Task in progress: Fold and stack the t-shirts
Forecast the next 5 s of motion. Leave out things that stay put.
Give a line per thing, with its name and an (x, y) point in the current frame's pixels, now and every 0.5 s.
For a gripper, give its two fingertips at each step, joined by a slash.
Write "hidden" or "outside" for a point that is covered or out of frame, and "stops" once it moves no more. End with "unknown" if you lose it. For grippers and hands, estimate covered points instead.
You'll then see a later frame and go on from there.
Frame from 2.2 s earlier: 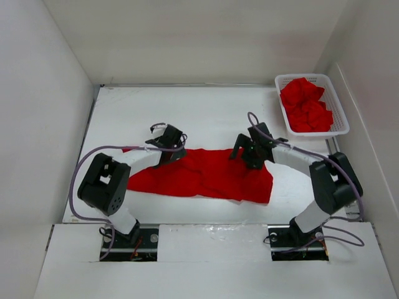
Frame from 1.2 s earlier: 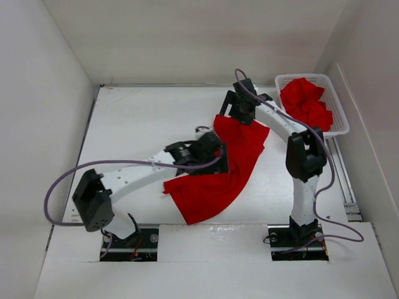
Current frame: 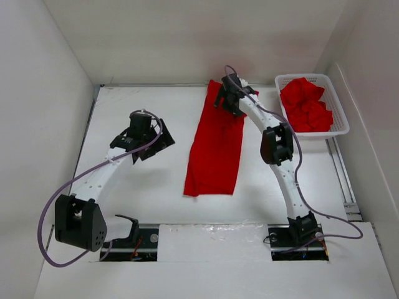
red t-shirt: (219, 138) (220, 130) stops
robot's left gripper: (154, 152)/(174, 142) (166, 165)/(186, 158) (162, 174)/(183, 167) (162, 177)/(182, 169) (162, 177)/(182, 169) (162, 177)/(182, 169) (164, 176)/(183, 169) (167, 176)/(187, 170) (178, 174)/(198, 171) (184, 177)/(197, 176) (196, 178)/(199, 177)
robot's right gripper: (218, 108)/(235, 115) (216, 94)/(234, 97) (201, 137)/(219, 140) (200, 140)/(214, 144) (204, 141)/(212, 143) (208, 139)/(208, 139) (214, 135)/(214, 135) (215, 137)/(222, 140) (221, 141)/(239, 148) (223, 170)/(239, 176) (230, 175)/(234, 177)

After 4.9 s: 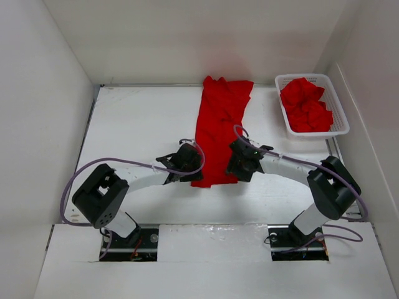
red t-shirt: (221, 130) (224, 138) (228, 148) (229, 140) (229, 136) stops
robot's left gripper: (194, 177)/(202, 177) (201, 191)/(202, 191) (205, 194)/(205, 193) (216, 153)/(217, 153) (211, 143)/(212, 143) (214, 132)/(214, 132) (203, 129)/(221, 128) (187, 131)/(208, 129) (165, 164)/(186, 159) (162, 163)/(182, 158) (162, 163)/(183, 158)
robot's right gripper: (227, 174)/(238, 179) (233, 194)/(233, 194) (235, 206)/(235, 206) (246, 172)/(246, 172) (246, 158)/(246, 158) (244, 151)/(244, 151) (238, 143)/(246, 148) (222, 141)/(241, 147) (209, 149)/(228, 152) (213, 138)/(231, 142) (220, 119)/(237, 124)

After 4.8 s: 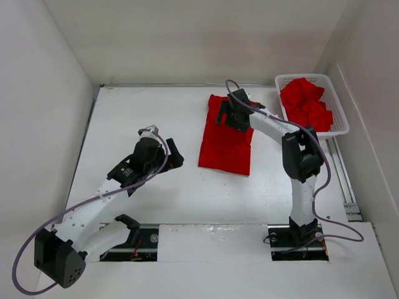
robot's left gripper: (162, 164)/(182, 158) (171, 160)/(192, 157) (192, 157)/(213, 158) (194, 159)/(212, 160) (205, 165)/(206, 165) (203, 170)/(203, 170) (202, 175)/(203, 175) (206, 130)/(207, 130) (211, 111)/(212, 111) (200, 131)/(200, 131) (203, 128)/(204, 128)
robot's right gripper: (218, 124)/(235, 129) (235, 126)/(253, 134) (236, 164)/(255, 173) (236, 167)/(253, 177) (239, 169)/(244, 172) (238, 182)/(238, 182) (239, 191)/(239, 191) (253, 142)/(253, 142) (255, 128)/(255, 128) (243, 153)/(243, 153) (247, 148)/(247, 148)

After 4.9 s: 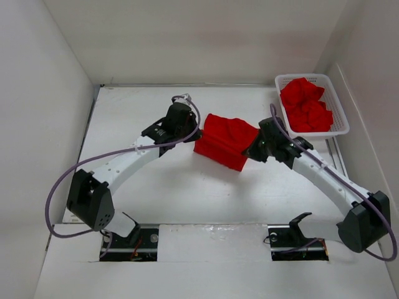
red t-shirt: (227, 141) (227, 138) (227, 137) (225, 140) (224, 140) (225, 137) (226, 135) stops
robot's left gripper: (200, 133)/(200, 133) (211, 111)/(211, 111) (206, 115)/(207, 115) (192, 138)/(193, 138) (201, 128)/(201, 127) (212, 111)/(213, 111) (216, 105)/(218, 105) (200, 101)/(220, 97) (220, 104)/(225, 104) (223, 119)/(223, 119) (216, 115)/(232, 115)
robot's right gripper: (244, 154)/(244, 154) (252, 134)/(252, 134) (249, 134)/(249, 134) (236, 161)/(236, 161) (243, 150)/(243, 150) (249, 137)/(249, 137) (250, 129)/(251, 131) (244, 119)/(259, 130) (235, 116)/(249, 126) (243, 130)/(245, 132) (240, 125)/(247, 131)

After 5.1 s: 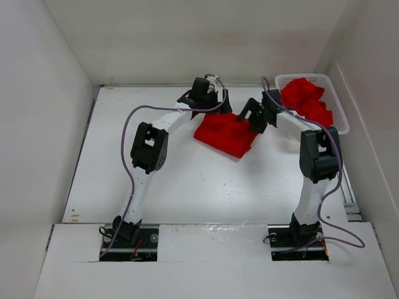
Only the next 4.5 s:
red t-shirt: (227, 133) (227, 133) (227, 133) (221, 130) (167, 119) (138, 109) (121, 107) (117, 108) stops
robot's left gripper: (215, 110)/(231, 110) (198, 93)/(218, 94) (195, 119)/(213, 121) (204, 123)/(205, 123) (150, 111)/(150, 110) (118, 93)/(118, 93) (104, 96)/(105, 96) (96, 95)/(115, 89) (158, 107)/(180, 104) (166, 151)/(188, 145)
robot's right gripper: (236, 120)/(248, 129) (243, 109)/(260, 117) (260, 128)/(278, 137) (261, 130)/(279, 140) (263, 131)/(281, 141) (260, 127)/(278, 137) (259, 125)/(277, 135) (256, 125)/(275, 135) (258, 127)/(276, 137) (248, 147)/(266, 154)

